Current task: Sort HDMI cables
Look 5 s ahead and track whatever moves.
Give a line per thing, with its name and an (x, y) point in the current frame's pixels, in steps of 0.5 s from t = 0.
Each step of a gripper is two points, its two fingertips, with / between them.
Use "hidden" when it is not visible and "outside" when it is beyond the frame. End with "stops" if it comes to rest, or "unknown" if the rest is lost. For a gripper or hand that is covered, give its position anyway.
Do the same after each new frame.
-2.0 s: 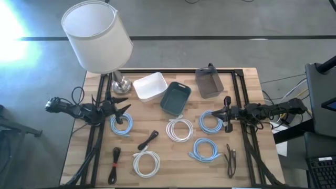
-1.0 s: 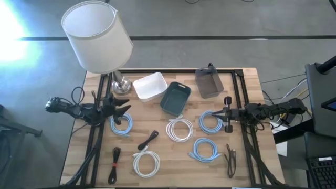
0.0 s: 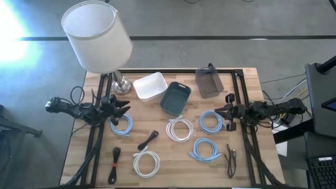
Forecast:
white coiled cable: (146, 163) (146, 163) (146, 163) (146, 163) (146, 163) (148, 164) (156, 162) (171, 146) (174, 109) (162, 88) (154, 82)
robot's left gripper: (130, 103)/(131, 108) (132, 106)/(131, 111) (147, 113)/(147, 119) (155, 127)/(156, 133) (153, 148)/(153, 153) (153, 152)/(153, 156) (161, 155)/(160, 155) (172, 137)/(172, 139) (164, 99)/(165, 100) (153, 82)/(153, 82) (146, 78)/(146, 78)
robot's right gripper: (214, 111)/(214, 110) (211, 113)/(211, 110) (204, 114)/(204, 110) (202, 114)/(203, 110) (202, 114)/(202, 110) (201, 113)/(202, 108) (201, 112)/(202, 107) (201, 111)/(202, 107) (201, 111)/(202, 107) (201, 111)/(201, 108) (197, 114)/(197, 112)

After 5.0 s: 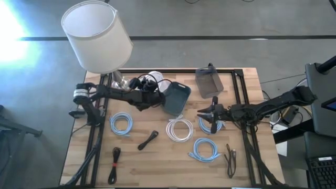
white coiled cable: (180, 129) (180, 129) (180, 129) (180, 129) (180, 129) (180, 129) (180, 129) (180, 129) (181, 136) (182, 142) (181, 139)
robot's left gripper: (146, 78)/(146, 78) (145, 80)/(146, 81) (144, 80)/(147, 81) (154, 81)/(157, 84) (175, 108)/(177, 112) (168, 122)/(171, 125) (167, 122)/(170, 125) (169, 124)/(172, 127) (172, 126)/(173, 128) (176, 131)/(176, 131) (176, 129)/(176, 129)

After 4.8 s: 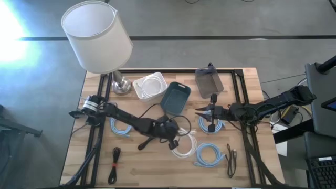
white coiled cable: (183, 144) (178, 128) (169, 117) (160, 99) (156, 88) (155, 84) (153, 84) (152, 84) stops
robot's left gripper: (178, 132)/(178, 132) (170, 118)/(171, 118) (163, 108)/(163, 109) (153, 93)/(153, 93) (146, 79)/(146, 80) (146, 82)/(146, 82) (144, 82)/(145, 84) (143, 81)/(145, 85) (148, 81)/(152, 86) (152, 88)/(155, 92) (160, 97)/(163, 102)
robot's right gripper: (195, 112)/(195, 110) (195, 113)/(195, 111) (195, 113)/(195, 111) (195, 114)/(195, 112) (195, 115)/(196, 113) (196, 116)/(196, 114) (196, 116)/(196, 114) (195, 115)/(196, 112) (194, 108)/(194, 105) (198, 108)/(199, 104) (204, 109)/(207, 106)

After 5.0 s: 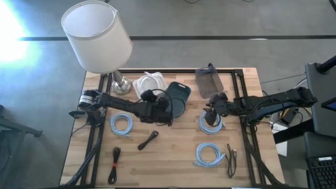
blue coiled cable: (211, 122) (211, 122) (211, 122) (211, 122) (207, 123) (203, 124) (200, 125) (197, 124) (196, 120) (199, 111) (203, 102)
robot's left gripper: (159, 96)/(162, 101) (171, 102)/(174, 107) (172, 99)/(175, 104) stops
robot's right gripper: (204, 109)/(206, 106) (209, 115)/(211, 114) (204, 122)/(206, 121) (202, 121)/(204, 120) (197, 127)/(199, 125) (190, 129)/(191, 127) (190, 131)/(192, 128) (186, 131)/(187, 129) (191, 129)/(191, 128) (193, 127)/(194, 127) (201, 114)/(201, 114)

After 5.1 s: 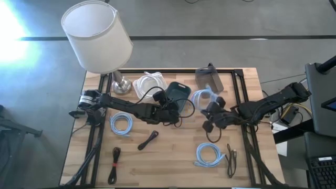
blue coiled cable: (204, 100) (214, 85) (218, 82) (218, 81) (218, 79) (217, 82) stops
robot's left gripper: (173, 99)/(175, 103) (173, 99)/(176, 104) (173, 99)/(176, 104) (174, 98)/(177, 102) (174, 98)/(177, 102) (174, 97)/(177, 102) (173, 98)/(177, 103) (174, 108)/(176, 114) (156, 131)/(158, 136) (148, 138)/(150, 143) (153, 140)/(155, 144)
robot's right gripper: (202, 111)/(202, 111) (207, 96)/(207, 96) (212, 91)/(212, 90) (208, 90)/(208, 90) (208, 88)/(208, 88) (207, 86)/(209, 85) (197, 86)/(199, 85) (203, 93)/(205, 92) (201, 97)/(203, 95) stops

